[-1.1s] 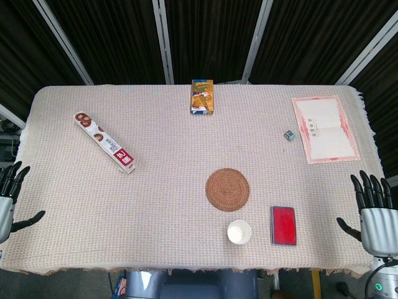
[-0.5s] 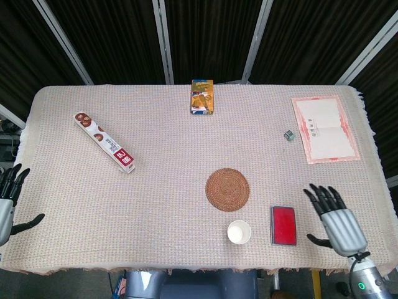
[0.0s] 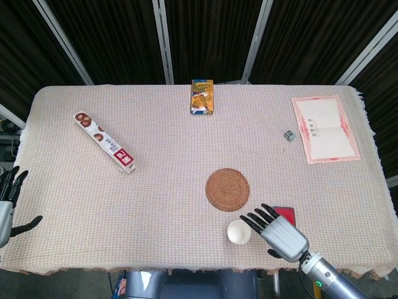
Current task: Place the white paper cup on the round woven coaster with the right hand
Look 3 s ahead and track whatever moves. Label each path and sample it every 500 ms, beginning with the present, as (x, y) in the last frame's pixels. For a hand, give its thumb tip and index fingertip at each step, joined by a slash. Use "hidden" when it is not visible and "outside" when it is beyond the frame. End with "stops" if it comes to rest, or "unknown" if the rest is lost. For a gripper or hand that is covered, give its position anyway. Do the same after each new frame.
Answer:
white paper cup: (239, 232) (239, 232) (238, 225) (235, 206) (238, 184) (240, 177) (241, 176)
right hand: (269, 251)/(241, 216) (248, 247)/(224, 221) (239, 235)/(223, 214) (239, 216)/(223, 193) (238, 195)/(226, 171) (240, 198)/(224, 162) (263, 202)/(249, 160)

